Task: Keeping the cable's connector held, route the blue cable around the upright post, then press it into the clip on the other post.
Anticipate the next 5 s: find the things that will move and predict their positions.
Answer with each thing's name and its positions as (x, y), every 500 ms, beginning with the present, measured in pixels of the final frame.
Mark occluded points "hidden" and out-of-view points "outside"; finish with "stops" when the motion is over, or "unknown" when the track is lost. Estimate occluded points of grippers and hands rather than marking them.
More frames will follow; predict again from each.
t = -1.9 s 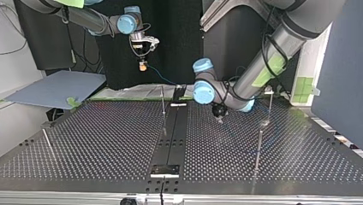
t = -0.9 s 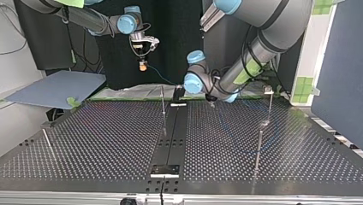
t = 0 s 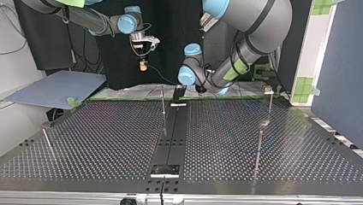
robot's left gripper: (202, 93) (194, 84) (187, 82) (184, 80) (178, 80) (176, 80) (173, 82) (174, 82) (176, 83) (178, 83) (180, 79)
robot's right gripper: (144, 66) (144, 66) (145, 66) (147, 67) (149, 68) (149, 71) (150, 70) (150, 70) (150, 70) (150, 70) (148, 74)

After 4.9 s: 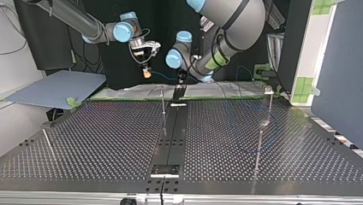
robot's left gripper: (180, 81) (179, 76) (176, 82) (175, 86) (177, 91) (178, 93) (175, 91) (173, 93) (173, 97) (168, 91) (166, 93)
robot's right gripper: (148, 73) (147, 75) (146, 70) (138, 72) (135, 76) (131, 83) (130, 79) (127, 81) stops

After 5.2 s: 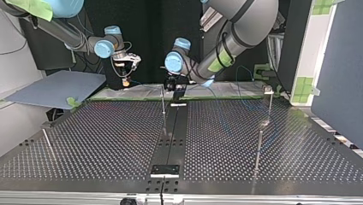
robot's left gripper: (166, 92) (168, 89) (169, 85) (168, 84) (169, 85) (173, 85) (172, 88) (172, 89) (171, 94) (170, 99) (168, 95)
robot's right gripper: (126, 81) (127, 78) (129, 78) (129, 75) (129, 77) (129, 80) (129, 82) (129, 84) (128, 86) (130, 91) (131, 91)

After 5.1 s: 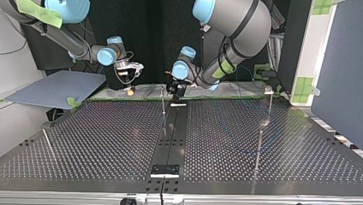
robot's left gripper: (168, 95) (169, 97) (170, 101) (172, 104) (173, 108) (175, 111) (177, 112) (177, 110) (177, 99) (172, 87) (166, 83)
robot's right gripper: (131, 91) (132, 89) (130, 95) (128, 100) (127, 103) stops

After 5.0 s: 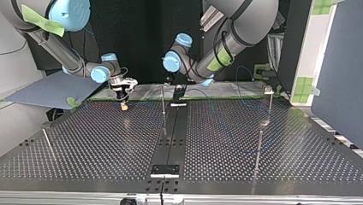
robot's left gripper: (166, 83) (164, 83) (164, 83) (163, 82) (160, 79) (165, 74) (178, 69) (187, 60) (193, 55) stops

